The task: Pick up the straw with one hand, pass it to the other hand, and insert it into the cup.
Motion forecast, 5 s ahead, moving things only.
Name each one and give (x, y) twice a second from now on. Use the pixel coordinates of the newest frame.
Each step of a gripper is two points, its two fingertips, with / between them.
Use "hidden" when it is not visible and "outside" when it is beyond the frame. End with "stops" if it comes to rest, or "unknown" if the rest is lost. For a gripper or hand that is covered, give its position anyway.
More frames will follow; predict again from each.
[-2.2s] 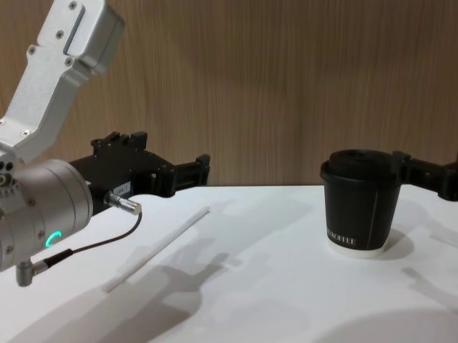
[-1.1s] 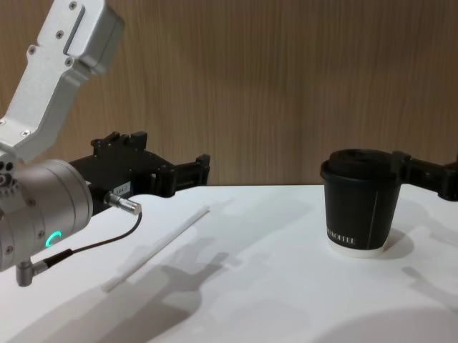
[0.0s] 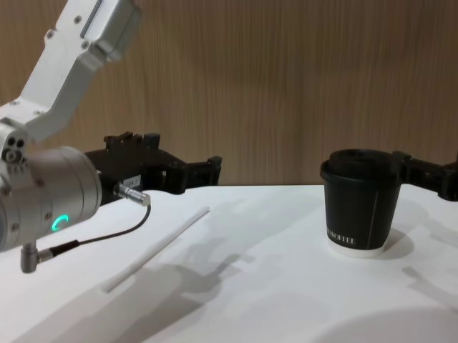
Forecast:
left gripper: (155, 143)/(216, 171) (153, 137)/(213, 160) (138, 141)/(198, 160) (130, 166)/(188, 179) (129, 177)/(185, 188) (134, 183)/(191, 197) (136, 192)/(192, 208) (135, 201)/(191, 217) (132, 208)/(189, 225) (126, 219)/(183, 236) (124, 232)/(180, 249)

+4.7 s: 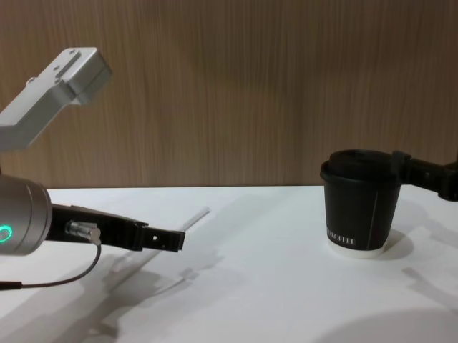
white straw: (157, 249) (157, 249) (159, 250) (160, 251) (175, 254) (176, 252) (188, 215) (207, 142) (226, 69) (242, 10) hidden
left gripper: (124, 224)/(180, 241) (124, 237)/(180, 254) (129, 247)/(174, 261) (135, 257)/(168, 267) (147, 268)/(152, 272) (145, 269)/(150, 272) (155, 233)/(160, 237) (176, 167)/(182, 171) (198, 100)/(204, 105) (220, 40)/(226, 45) (244, 7)/(251, 9)

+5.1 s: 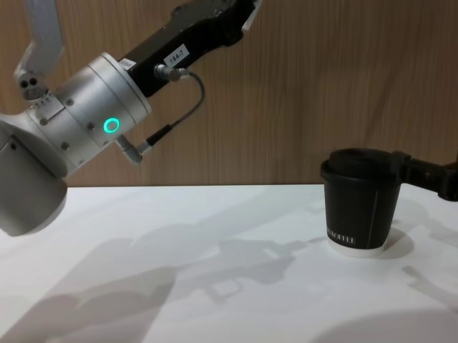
right gripper: (396, 166)/(457, 146) (396, 166)/(457, 146) (400, 141)/(457, 123) (409, 102)/(457, 80) (418, 65)/(457, 34) (424, 43)/(457, 7) outside outside outside outside outside

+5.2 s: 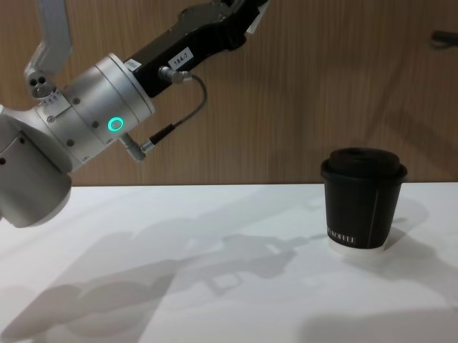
left gripper: (257, 0)/(263, 2) (257, 0)/(263, 2) (257, 0)/(263, 2) (257, 0)/(263, 2) (257, 0)/(263, 2) (253, 0)/(267, 2) (245, 0)/(278, 2) (236, 0)/(288, 1) stops

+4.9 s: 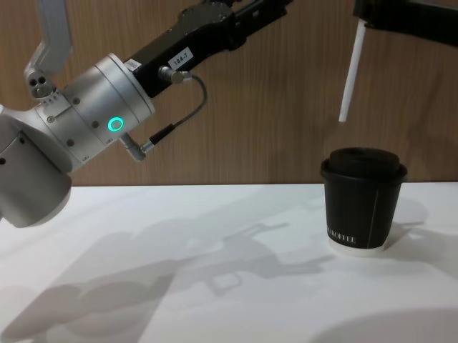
white straw: (361, 30) (364, 42) (369, 51) (372, 53) (370, 57) (366, 66) (363, 71) (363, 69) (366, 64) (365, 64) (364, 70)
right gripper: (358, 8)/(365, 5) (361, 21)/(368, 19) (365, 31)/(372, 28) (368, 32)/(375, 30) (365, 37)/(372, 34) (361, 45)/(369, 43) (358, 50)/(366, 47) (359, 49)/(366, 46) (362, 44)/(369, 41) (361, 44)/(368, 41) (359, 55)/(366, 52)

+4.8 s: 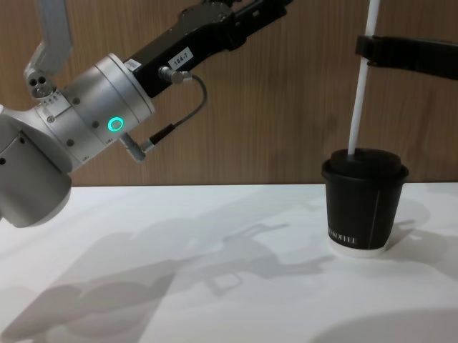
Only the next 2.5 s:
white straw: (364, 68) (364, 74) (367, 79) (341, 148) stops
black lidded coffee cup: (364, 202) (351, 197) stops
right gripper: (360, 47)/(367, 44) (358, 66)/(365, 63) (362, 75)/(369, 72) (352, 74)/(381, 73) (366, 74)/(409, 71) (380, 75)/(437, 69)

